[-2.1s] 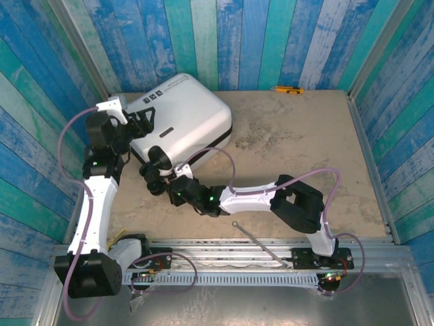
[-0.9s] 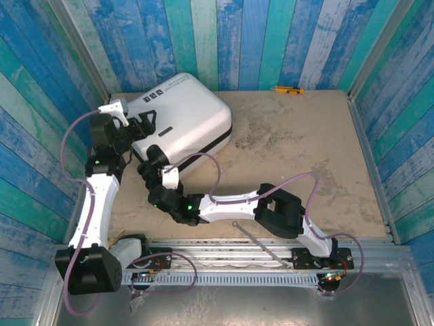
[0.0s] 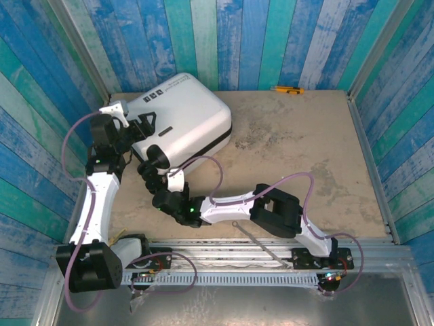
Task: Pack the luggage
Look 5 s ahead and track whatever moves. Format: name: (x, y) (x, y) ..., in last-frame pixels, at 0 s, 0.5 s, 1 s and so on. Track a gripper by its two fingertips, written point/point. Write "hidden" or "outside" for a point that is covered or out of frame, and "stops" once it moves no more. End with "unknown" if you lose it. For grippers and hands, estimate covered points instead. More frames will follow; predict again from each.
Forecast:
white wheeled suitcase: (175, 127) (175, 127) (175, 127) (175, 127) (177, 126) (186, 121) stops
robot's left gripper: (137, 121)/(154, 114) (138, 121)/(155, 115) (140, 122)/(155, 116) (136, 124)/(151, 117) (131, 154)/(133, 150) (176, 159)/(176, 159) (161, 137)/(173, 131) (145, 135)/(165, 128) (145, 134)/(165, 129) (146, 135)/(166, 129) (153, 135)/(173, 132)
robot's right gripper: (159, 184)/(176, 181) (163, 181)/(170, 180) (174, 182)/(174, 182) (173, 179)/(180, 177) (185, 172)/(194, 168) (199, 173)/(211, 169) (211, 176)/(226, 169) (201, 175)/(212, 166) (199, 176)/(205, 170) (200, 174)/(202, 173) (201, 173)/(201, 173)

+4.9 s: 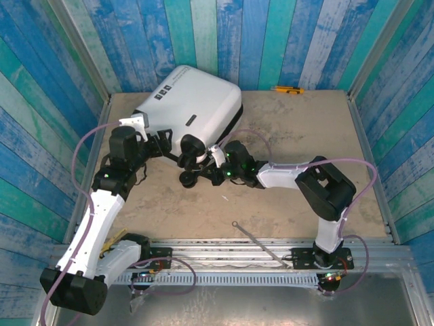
robot's left gripper: (151, 135)/(171, 132) (157, 123)/(174, 120) (180, 125)/(187, 123) (187, 122)/(192, 121) (189, 117)/(191, 116) (172, 128)/(188, 125) (163, 120)/(183, 119) (183, 109)/(200, 108) (199, 89)/(218, 89) (215, 93)/(224, 93) (207, 68)/(225, 66)
robot's right gripper: (201, 173)/(201, 173) (196, 178)/(196, 178) (200, 176)/(200, 176) (202, 175)/(202, 175) (211, 166)/(211, 166) (215, 165)/(215, 165) stops

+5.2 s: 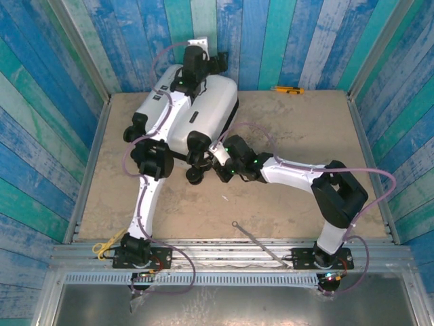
white wheeled suitcase: (186, 117) (186, 117) (186, 118) (187, 118) (187, 118) (187, 118) (187, 118) (186, 121) (184, 127) (179, 133) (174, 138)
robot's left gripper: (208, 57)/(227, 54) (208, 67)/(220, 64) (205, 77)/(217, 77) (194, 108)/(208, 109) (185, 133)/(205, 136) (187, 147)/(205, 152) (196, 152)/(204, 155) (193, 157)/(203, 160) (187, 166)/(197, 169) (181, 175)/(191, 178) (173, 177)/(183, 179)
robot's right gripper: (214, 168)/(214, 168) (211, 170)/(211, 170) (214, 168)/(214, 168) (217, 169)/(217, 169) (217, 168)/(217, 168) (217, 169)/(217, 169) (217, 168)/(217, 168) (217, 170)/(217, 170) (221, 171)/(221, 171) (233, 148)/(233, 148) (231, 119)/(231, 119)

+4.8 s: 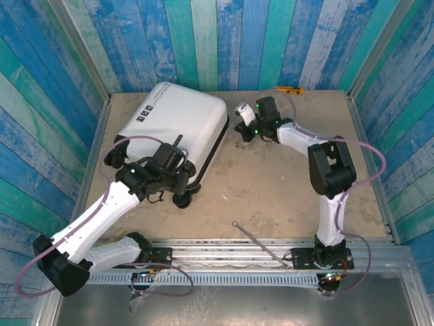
white wheeled suitcase: (173, 139) (176, 136) (179, 134) (186, 139) (195, 147) (199, 154) (203, 162) (205, 163) (204, 161) (200, 152) (197, 135)
robot's left gripper: (175, 178)/(186, 180) (154, 181)/(176, 180) (121, 128)/(149, 118) (146, 90)/(169, 84) (183, 90)/(204, 87) (210, 98)/(224, 96) (210, 97)/(222, 95) (223, 104)/(242, 106) (230, 175)/(236, 177) (204, 190)/(204, 190) (159, 169)/(159, 169)
robot's right gripper: (237, 128)/(237, 128) (223, 118)/(223, 118) (238, 121)/(238, 121) (261, 141)/(261, 141) (255, 184)/(255, 184) (258, 177)/(258, 177) (267, 165)/(267, 165) (268, 163)/(268, 163) (266, 162)/(266, 162) (263, 156)/(263, 156) (256, 154)/(256, 154)

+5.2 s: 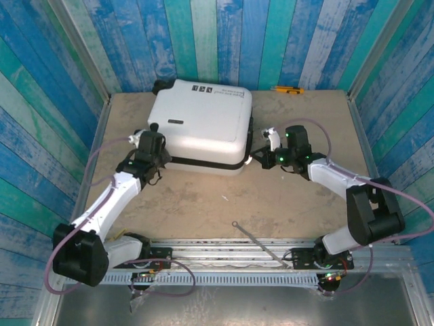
robot's left gripper: (159, 153)/(159, 153) (181, 103)/(196, 101) (221, 111)/(234, 112) (224, 109)/(237, 111) stops
robot's right gripper: (252, 155)/(252, 155) (251, 157)/(251, 157) (248, 173)/(257, 169) (248, 172)/(256, 164) (246, 169)/(250, 161) (244, 166)/(247, 159) (242, 168)/(244, 162) (229, 181)/(231, 175) (228, 180)/(231, 174) (229, 175)/(230, 173) (231, 171)/(231, 171)

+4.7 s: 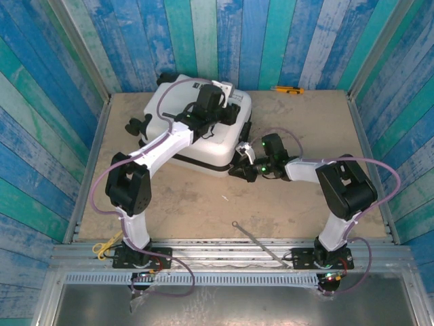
white wheeled suitcase: (195, 125) (195, 125) (194, 124) (193, 122) (193, 122) (191, 120) (187, 116) (183, 112) (180, 110) (182, 109) (184, 110)
robot's left gripper: (227, 107)/(239, 110) (224, 117)/(233, 120) (226, 151)/(235, 155) (227, 155)/(235, 160) (243, 153)/(249, 155) (246, 152)/(247, 152) (233, 154)/(233, 154) (217, 148)/(217, 148) (200, 151)/(200, 151) (173, 142)/(184, 134) (228, 117)/(244, 120)
robot's right gripper: (230, 173)/(230, 172) (234, 168)/(234, 168) (239, 164)/(239, 164) (243, 155)/(243, 155) (241, 150)/(241, 150) (242, 148)/(242, 148) (242, 143)/(242, 143) (236, 134)/(236, 134) (235, 125)/(235, 125) (240, 117)/(240, 117) (242, 118)/(242, 118)

